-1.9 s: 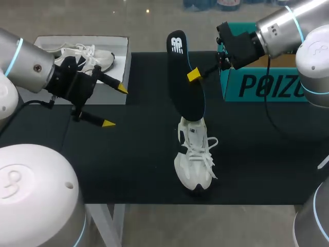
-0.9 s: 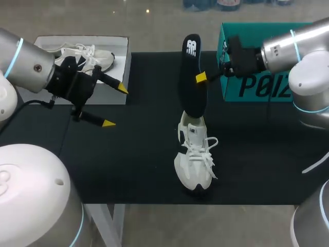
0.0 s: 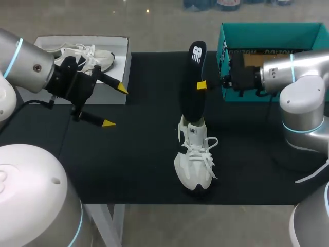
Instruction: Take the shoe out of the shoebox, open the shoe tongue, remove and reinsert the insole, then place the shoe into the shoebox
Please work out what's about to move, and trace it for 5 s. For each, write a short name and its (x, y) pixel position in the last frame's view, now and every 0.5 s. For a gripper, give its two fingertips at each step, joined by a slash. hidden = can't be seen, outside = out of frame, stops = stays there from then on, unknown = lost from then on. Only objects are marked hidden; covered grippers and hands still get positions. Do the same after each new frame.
black insole: (194, 83) (194, 91) (194, 99) (193, 108) (192, 114) (192, 115) (192, 116) (192, 122) (191, 128) stops
robot's right gripper: (197, 86)/(198, 86) (201, 93)/(202, 93) (197, 104)/(197, 104) (196, 111)/(197, 111) (194, 122)/(194, 122) (192, 118)/(196, 117) (193, 110)/(200, 109) (197, 109)/(197, 109) (195, 120)/(195, 120) (194, 121)/(195, 120) (193, 111)/(197, 110)

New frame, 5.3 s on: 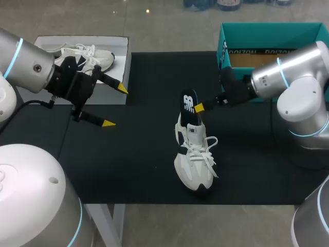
black insole: (192, 129) (192, 138) (192, 142) (192, 142) (193, 145) stops
robot's right gripper: (196, 110)/(196, 110) (195, 123)/(195, 123) (193, 121)/(197, 121) (194, 114)/(196, 114) (195, 124)/(195, 124) (192, 118)/(198, 117) (192, 110)/(207, 112) (189, 109)/(209, 109) (186, 110)/(209, 112) (181, 116)/(201, 116) (186, 121)/(188, 121)

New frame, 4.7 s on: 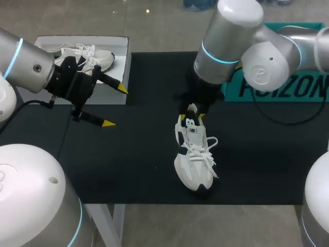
robot's right gripper: (182, 118)/(195, 117) (189, 124)/(189, 124) (185, 131)/(185, 131) (190, 124)/(190, 124) (194, 133)/(194, 133) (189, 132)/(189, 132) (191, 115)/(192, 115) (190, 114)/(190, 114) (183, 115)/(200, 110) (181, 118)/(204, 108) (184, 119)/(205, 106)

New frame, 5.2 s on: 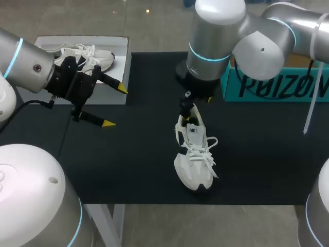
black insole: (194, 150) (194, 150) (194, 150) (194, 150) (194, 150) (194, 150) (194, 149) (196, 142) (200, 128) (214, 102) (228, 82)
white sneaker: (193, 150) (193, 150) (193, 150) (193, 150) (193, 150) (193, 150) (193, 149) (195, 142) (200, 128) (214, 101) (227, 81)
robot's right gripper: (186, 118)/(204, 103) (194, 121)/(200, 100) (195, 121)/(197, 100) (194, 116)/(192, 95) (191, 118)/(190, 98) (191, 119)/(190, 99) (190, 112)/(189, 101) (189, 108)/(189, 106) (192, 91)/(192, 89) (213, 54)/(213, 52) (237, 31)/(237, 29)

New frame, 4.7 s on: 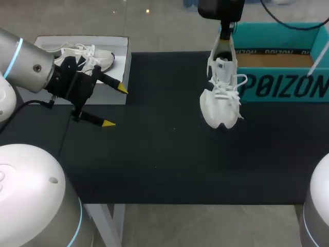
black insole: (222, 88) (232, 78) (231, 78) (251, 66) (268, 57) (269, 57) (272, 55) (276, 52) hidden hidden hidden
white sneaker: (222, 87) (231, 77) (231, 77) (251, 63) (267, 52) (268, 53) (271, 50) (277, 43) (281, 40) (283, 43) (285, 46)
robot's right gripper: (224, 42)/(225, 40) (237, 31)/(238, 29) (237, 31)/(238, 30) (270, 22)/(271, 20) (300, 17)/(302, 16) (299, 17)/(301, 16) (301, 17)/(303, 16) (317, 21)/(320, 20) (327, 21)/outside (328, 24)/outside (327, 35)/outside

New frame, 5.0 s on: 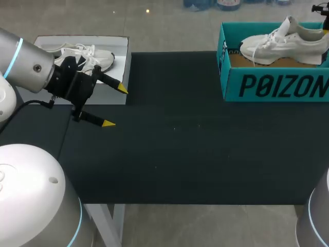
white sneaker: (285, 46) (284, 49) (283, 53) (280, 59) (277, 66) (274, 75) stops
robot's left gripper: (125, 95)/(114, 123) (125, 95)/(114, 123) (125, 95)/(114, 123) (125, 95)/(114, 123) (125, 95)/(114, 123) (125, 95)/(114, 123) (125, 95)/(114, 123) (125, 95)/(114, 123) (125, 95)/(114, 123) (125, 95)/(114, 123) (121, 90)/(102, 113)
robot's right gripper: (327, 35)/outside (323, 40)/(325, 41) (321, 49)/(323, 49) (319, 53)/(321, 53) (314, 60)/(316, 60) (311, 70)/(313, 70) (308, 70)/(317, 71) (305, 51)/outside (306, 45)/outside stops

